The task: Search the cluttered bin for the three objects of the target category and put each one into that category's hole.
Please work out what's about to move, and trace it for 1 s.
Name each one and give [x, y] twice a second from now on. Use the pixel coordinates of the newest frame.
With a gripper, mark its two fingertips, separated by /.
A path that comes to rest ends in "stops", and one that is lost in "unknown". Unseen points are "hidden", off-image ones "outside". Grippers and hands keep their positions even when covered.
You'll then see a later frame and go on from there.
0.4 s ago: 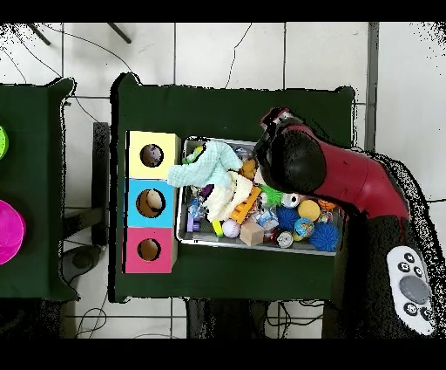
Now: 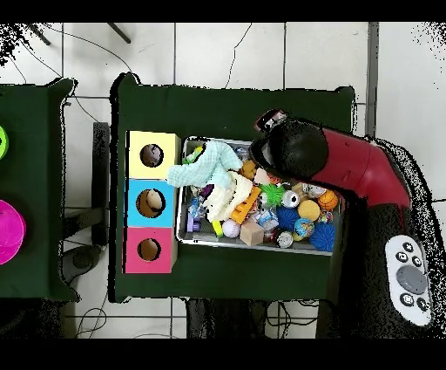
gripper: [278, 118]/[288, 130] [256, 121]/[268, 133] [255, 119]/[267, 130]

